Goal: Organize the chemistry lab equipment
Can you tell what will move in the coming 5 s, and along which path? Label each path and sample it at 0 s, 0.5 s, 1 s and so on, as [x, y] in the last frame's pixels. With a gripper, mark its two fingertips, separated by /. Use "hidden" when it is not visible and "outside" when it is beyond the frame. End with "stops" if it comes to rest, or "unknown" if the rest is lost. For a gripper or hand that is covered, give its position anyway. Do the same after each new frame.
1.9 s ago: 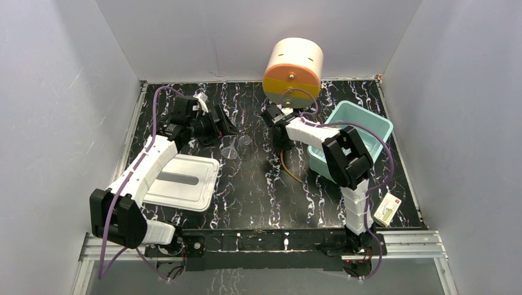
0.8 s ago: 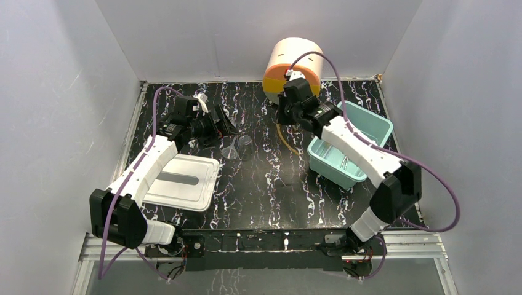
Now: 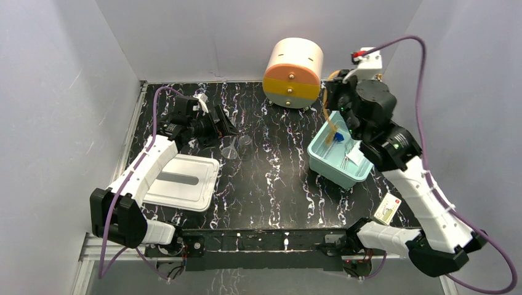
tan rubber tube: [326, 108] [339, 128] [350, 148] [338, 151] [332, 147] [334, 147] [338, 147] stops
left gripper: [239, 133]/[222, 143] [239, 133]/[222, 143] [240, 134]/[223, 143] [240, 134]/[223, 143] [240, 135]/[223, 144] [237, 139]/[221, 147] [233, 143]/[219, 150] [232, 145]/[218, 156] [230, 147]/[220, 156] [224, 148]/[218, 154] [219, 144]/[215, 150]
right gripper: [327, 83]/[331, 87] [339, 109]/[343, 113] [348, 134]/[353, 137] [337, 140]/[343, 143] [333, 134]/[343, 140] [313, 131]/[325, 136] [290, 129]/[303, 133] [275, 134]/[289, 137] [275, 137]/[289, 139] [277, 138]/[290, 139] [267, 137]/[280, 141]

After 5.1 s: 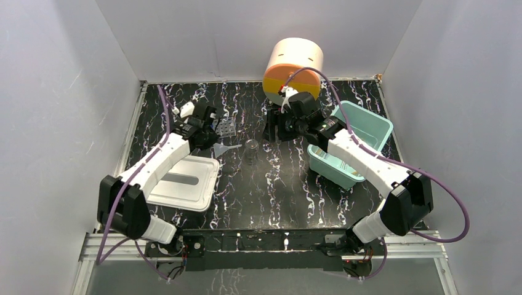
clear plastic funnel: [223, 149] [231, 150] [238, 149] [240, 146] [301, 107] hidden [352, 156] stops
left gripper: [218, 143]/[214, 148] [228, 142]/[223, 147] [237, 139]/[231, 145] [241, 132]/[230, 140] [239, 126]/[227, 134] [240, 127]/[227, 135] [243, 131]/[230, 138] [246, 134]/[233, 140] [258, 141]/[242, 144] [265, 146]/[247, 148] [263, 148]/[246, 150]
right gripper: [263, 137]/[277, 141] [254, 149]/[261, 145] [247, 157]/[250, 147] [248, 154]/[251, 147] [304, 120]/[307, 112] [338, 140]/[343, 141] [342, 148]/[348, 151] [340, 144]/[349, 149] [337, 134]/[348, 141] [333, 127]/[345, 135] [328, 124]/[342, 134]

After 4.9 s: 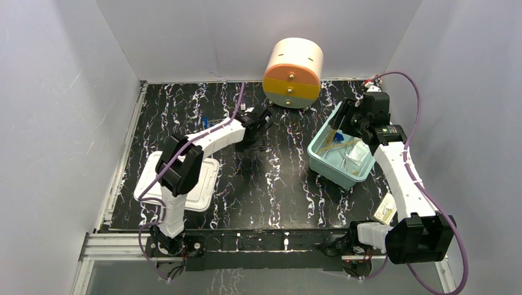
small glass beaker: [251, 149] [251, 148] [257, 136] [266, 117] [276, 99] [281, 89] [287, 88] [311, 90] [340, 110] [354, 128] [347, 131]
left gripper: [263, 148]/[245, 150] [261, 147]/[246, 149] [264, 135]/[251, 139] [271, 118]/[260, 123] [278, 101]/[268, 107] [283, 92]/[273, 99] [279, 92]/[268, 100] [268, 94]/[253, 104] [267, 101]/[249, 111] [266, 104]/[248, 113] [264, 106]/[246, 114]
right gripper: [329, 125]/[343, 134] [324, 123]/[338, 133] [314, 116]/[327, 126] [303, 106]/[314, 115] [293, 95]/[300, 104] [287, 89]/[293, 97] [291, 86]/[297, 94] [311, 88]/[318, 96] [337, 105]/[345, 111] [347, 120]/[357, 123] [340, 124]/[351, 126]

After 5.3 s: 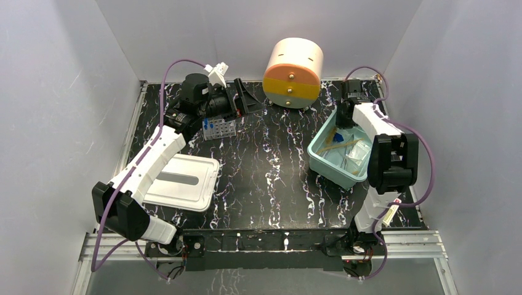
tan rubber tube: [339, 147] [339, 147] [339, 147] [339, 147] [339, 147] [332, 146] [308, 150] [293, 149] stops
clear plastic funnel: [356, 153] [356, 153] [356, 153] [356, 153] [355, 153] [348, 151] [323, 153] [307, 150] stops
small glass beaker: [346, 133] [347, 134] [347, 134] [347, 134] [346, 134] [338, 134] [314, 138] [296, 138] stops
teal plastic bin: [350, 144] [350, 144] [350, 144] [350, 144] [349, 144] [339, 143] [314, 148] [299, 147] stops
left gripper: [263, 107]/[245, 115] [261, 110]/[244, 118] [244, 131]/[228, 138] [233, 154]/[214, 161] [233, 154]/[214, 161] [233, 154]/[214, 161] [231, 156]/[212, 163] [227, 163]/[207, 170] [225, 164]/[208, 170] [222, 163]/[211, 167] [220, 162]/[213, 166]
right gripper: [338, 126]/[349, 129] [336, 125]/[351, 127] [342, 117]/[358, 120] [366, 123]/[380, 131] [365, 138]/[377, 145] [365, 144]/[372, 148] [342, 145]/[349, 148] [324, 141]/[332, 144] [323, 125]/[338, 128] [322, 117]/[336, 121] [307, 112]/[323, 116]

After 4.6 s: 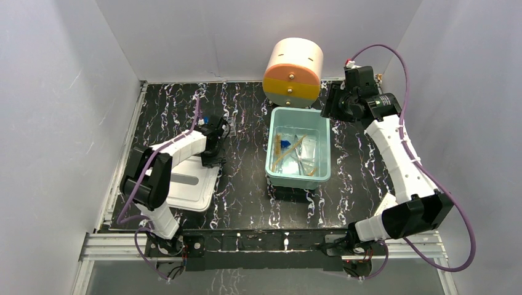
white lid with grey stripe: [177, 180] [179, 181] [182, 180] [189, 178] [194, 177] [199, 175] [204, 170] [213, 157] [235, 149] [246, 151] [249, 155]
left gripper: [221, 163]/[211, 166] [220, 162]/[213, 165] [221, 158]/[214, 161] [223, 150]/[218, 154] [224, 145]/[218, 149] [226, 140]/[220, 144] [226, 132]/[217, 138] [223, 111]/[206, 124] [228, 105]/[212, 116] [236, 116]/[223, 122] [240, 133]/[232, 135]
right gripper: [321, 116]/[336, 120] [305, 111]/[320, 115] [267, 127]/[282, 129] [245, 147]/[262, 148] [232, 154]/[246, 155] [220, 160]/[232, 160] [218, 158]/[228, 158] [227, 147]/[234, 148] [257, 138]/[263, 138] [271, 138]/[277, 139] [274, 140]/[280, 140]

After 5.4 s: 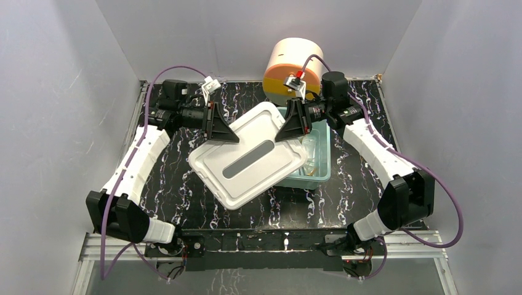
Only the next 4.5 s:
white lid with grey stripe: [248, 156] [248, 159] [249, 150] [257, 120] [261, 110] [261, 107] [261, 109] [272, 117] [280, 127] [287, 133]
left gripper: [239, 141]/[233, 143] [240, 147]/[235, 147] [244, 137]/[239, 139] [247, 107]/[242, 111] [248, 97]/[243, 101] [248, 93]/[243, 97] [248, 96]/[243, 100] [251, 103]/[246, 107] [257, 121]/[252, 125] [264, 129]/[259, 132]
right gripper: [275, 140]/[281, 140] [273, 139]/[280, 139] [284, 105]/[298, 110] [294, 101]/[308, 113] [293, 105]/[302, 117] [292, 107]/[298, 113] [292, 109]/[297, 114] [301, 113]/[307, 118] [309, 122]/[315, 127] [315, 126]/[321, 131]

